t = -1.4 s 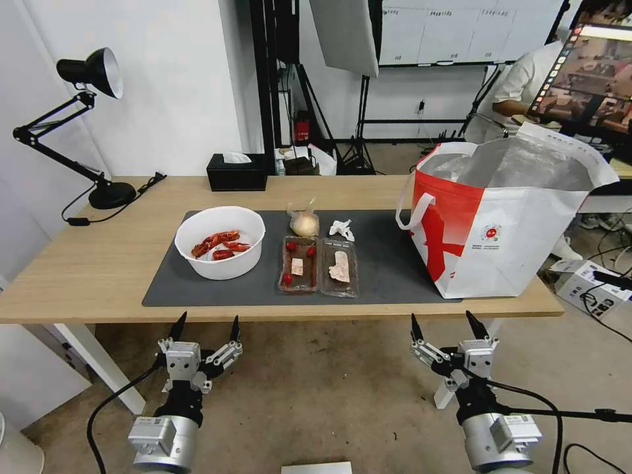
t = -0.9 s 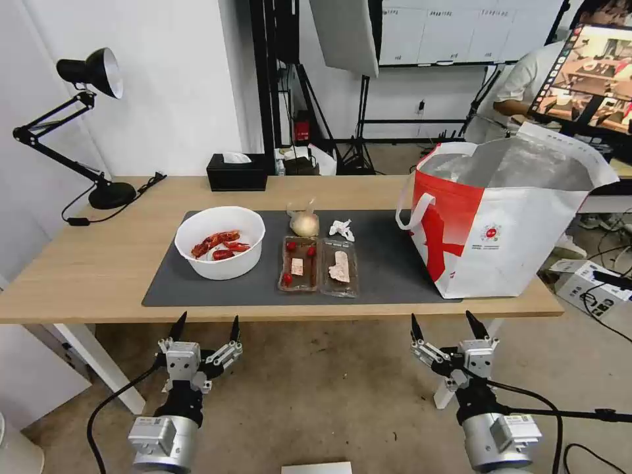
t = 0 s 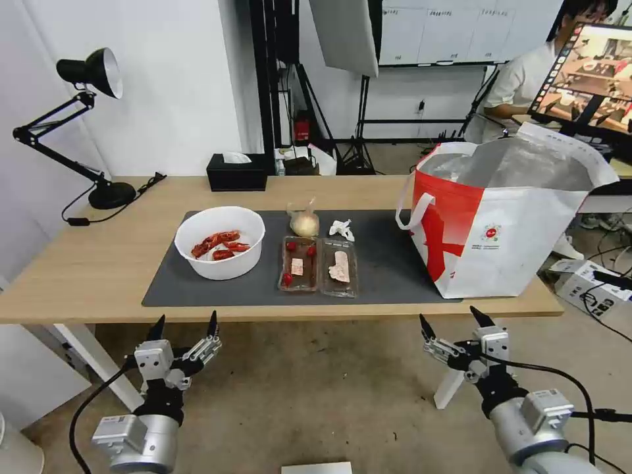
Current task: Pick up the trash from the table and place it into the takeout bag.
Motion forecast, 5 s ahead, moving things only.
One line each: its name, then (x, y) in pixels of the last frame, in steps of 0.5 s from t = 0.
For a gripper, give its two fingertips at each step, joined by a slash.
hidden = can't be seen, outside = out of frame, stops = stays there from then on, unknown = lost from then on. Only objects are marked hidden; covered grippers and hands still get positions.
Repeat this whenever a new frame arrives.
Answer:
robot's left gripper: (163, 320)/(216, 313) (165, 320)/(218, 314) (162, 321)/(215, 315) (156, 324)/(209, 317) (153, 331)/(205, 323) (148, 333)/(202, 324) stops
robot's right gripper: (473, 311)/(422, 318) (465, 315)/(416, 315) (405, 306)/(386, 282) (355, 291)/(343, 258) (335, 300)/(323, 265) (330, 305)/(319, 269) (327, 300)/(317, 264) (328, 298)/(318, 263) (329, 297)/(318, 262) (335, 285)/(323, 251) (345, 271)/(324, 241)

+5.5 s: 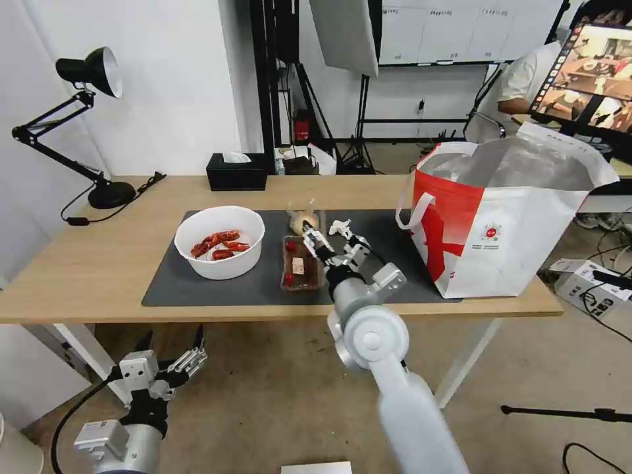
robot's left gripper: (150, 336)/(202, 327) (148, 337)/(200, 328) (145, 334)/(197, 325) (147, 332)/(199, 322) (140, 328)/(192, 317) (158, 311)/(204, 301) (216, 283)/(240, 268) (242, 279)/(256, 259) (263, 267)/(275, 247) (274, 271)/(288, 252) (276, 274)/(293, 255)
robot's right gripper: (326, 249)/(302, 223) (305, 265)/(285, 237) (310, 231)/(280, 216) (300, 210)/(279, 221) (290, 235)/(288, 236) (291, 239)/(291, 239) (289, 239)/(289, 239) (285, 232)/(285, 232) (296, 235)/(296, 235) (299, 238)/(299, 238) (301, 239)/(300, 239)

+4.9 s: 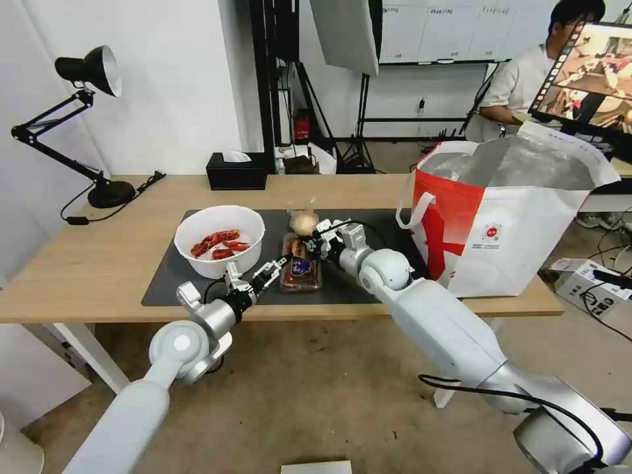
clear plastic food container: (300, 262) (300, 262) (300, 262) (301, 262) (301, 262) (300, 261) (299, 247) (291, 200) (330, 149) (391, 109) (477, 109)
robot's left gripper: (276, 274)/(292, 254) (273, 276)/(294, 259) (275, 274)/(296, 257) (278, 273)/(298, 257) (287, 270)/(295, 264) (290, 265)/(290, 265) (288, 253)/(288, 253) (275, 208)/(275, 208) (300, 148)/(301, 148) (378, 118)/(379, 118) (467, 115)/(467, 115)
robot's right gripper: (300, 238)/(300, 238) (301, 238)/(301, 238) (300, 238)/(300, 238) (299, 238)/(299, 238) (300, 238)/(300, 238) (299, 238)/(299, 238) (331, 183)/(326, 184) (392, 242)/(365, 249) (432, 271)/(388, 282) (445, 305)/(400, 314) (424, 318)/(380, 329)

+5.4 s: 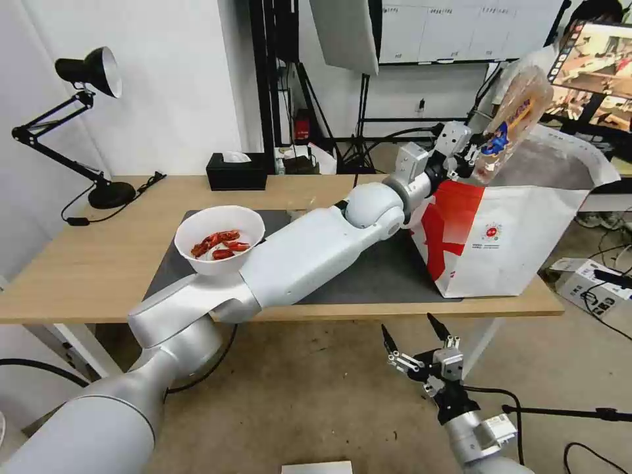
robot's left gripper: (492, 134)/(492, 134) (471, 126)/(495, 136) (407, 141)/(452, 157) (328, 180)/(368, 195) (258, 224)/(297, 238) (193, 269)/(235, 278) (165, 305)/(210, 310) (161, 319)/(206, 322) (162, 316)/(207, 319) stops
robot's right gripper: (428, 316)/(384, 328) (428, 316)/(383, 327) (444, 310)/(397, 320) (431, 311)/(385, 322) (425, 315)/(379, 327) (433, 316)/(386, 327) (432, 324)/(386, 336) (432, 324)/(386, 336) (431, 325)/(385, 337) (414, 301)/(371, 317) (387, 265)/(348, 281)

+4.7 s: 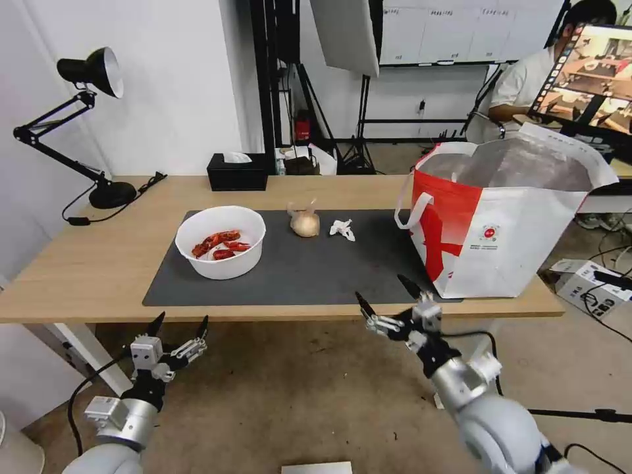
crumpled white tissue: (342, 230) (342, 230) (342, 230) (342, 230) (342, 230) (342, 230) (342, 229) (344, 224) (351, 208) (395, 157) (451, 127)
robot's right gripper: (399, 278)/(358, 295) (374, 242)/(336, 254) (368, 219)/(332, 221) (369, 222)/(336, 221) (358, 222)/(326, 223) (357, 226)/(326, 227) (350, 228)/(334, 229) (343, 223)/(343, 223) (346, 208)/(346, 208) (384, 153)/(384, 153) (484, 120)/(484, 120)

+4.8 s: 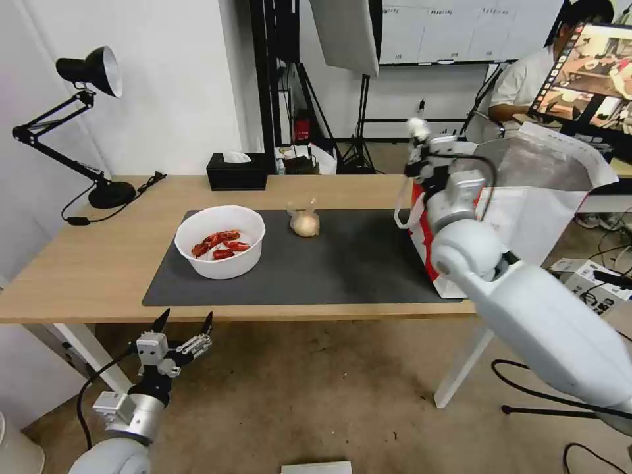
crumpled white tissue: (419, 129) (488, 124) hidden hidden hidden hidden hidden hidden hidden hidden hidden
robot's left gripper: (169, 312)/(213, 314) (179, 309)/(222, 312) (179, 306)/(223, 310) (179, 306)/(223, 309) (179, 305)/(223, 308) (184, 306)/(227, 309) (191, 306)/(233, 309) (189, 309)/(232, 312) (187, 314)/(230, 316) stops
robot's right gripper: (429, 129)/(428, 129) (500, 124)/(500, 124) (511, 141)/(480, 143) (519, 145)/(463, 148) (496, 136)/(443, 137) (429, 192)/(387, 201) (441, 240)/(398, 250) (446, 288)/(402, 297) (451, 307)/(406, 315) (459, 321)/(412, 326) (454, 330)/(407, 334)

